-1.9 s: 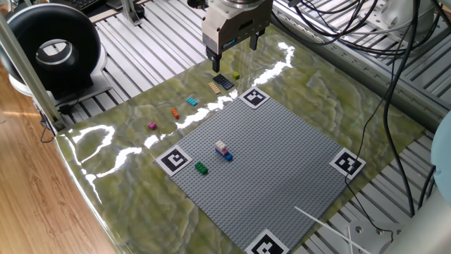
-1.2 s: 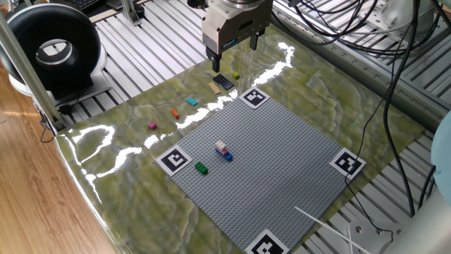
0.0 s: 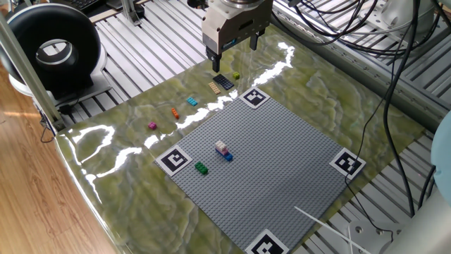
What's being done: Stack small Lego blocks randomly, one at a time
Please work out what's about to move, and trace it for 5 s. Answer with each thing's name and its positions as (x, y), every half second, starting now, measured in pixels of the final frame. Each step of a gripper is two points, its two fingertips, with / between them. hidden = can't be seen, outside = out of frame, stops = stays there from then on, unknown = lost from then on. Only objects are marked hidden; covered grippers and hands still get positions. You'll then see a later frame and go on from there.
robot gripper: (216, 71)/(254, 49) (207, 67)/(244, 52) (207, 64)/(238, 53) (218, 60)/(235, 54) (223, 60)/(233, 56) (227, 59)/(232, 58) (233, 59)/(237, 56) (234, 57)/(238, 54) (233, 58)/(237, 55) stops

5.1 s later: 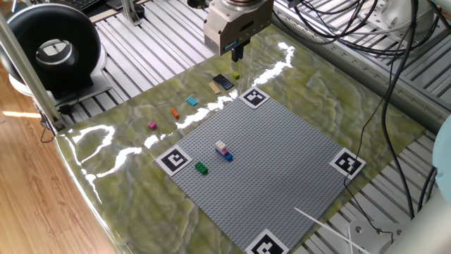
robot gripper: (235, 61)/(240, 59) (235, 61)/(240, 59) (233, 60)/(237, 58) (224, 55)/(228, 53) (223, 55)/(228, 53) (226, 55)/(230, 53) (225, 55)/(230, 53) (222, 53)/(227, 50) (218, 59)/(227, 53) (216, 65)/(227, 59) (216, 71)/(224, 67)

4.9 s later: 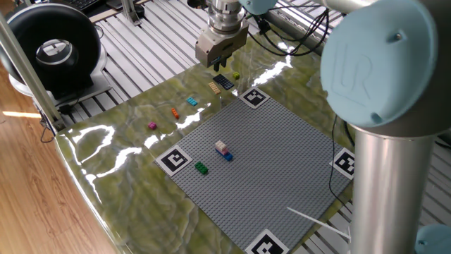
robot gripper: (216, 71)/(223, 66) (217, 75)/(224, 70) (216, 77)/(227, 70) (214, 79)/(227, 71) (215, 81)/(228, 73) (216, 82)/(229, 74) stops

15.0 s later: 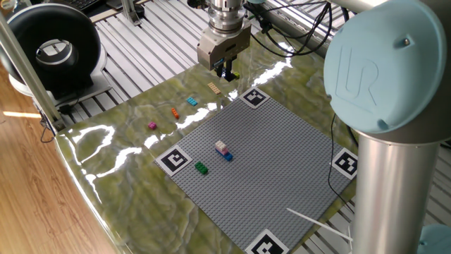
black Lego plate: (226, 75) (227, 76) (230, 82) (232, 88) (234, 95) (236, 101) (238, 106) (239, 109) (239, 110) (239, 110) (241, 115)
robot gripper: (220, 76)/(229, 71) (220, 77)/(230, 72) (223, 83)/(233, 78) (226, 90)/(235, 84) (228, 96)/(237, 90) (229, 102)/(239, 97) (231, 107)/(241, 101) (232, 110)/(242, 105) (232, 111)/(242, 106) (232, 111)/(242, 105) (234, 116)/(243, 111)

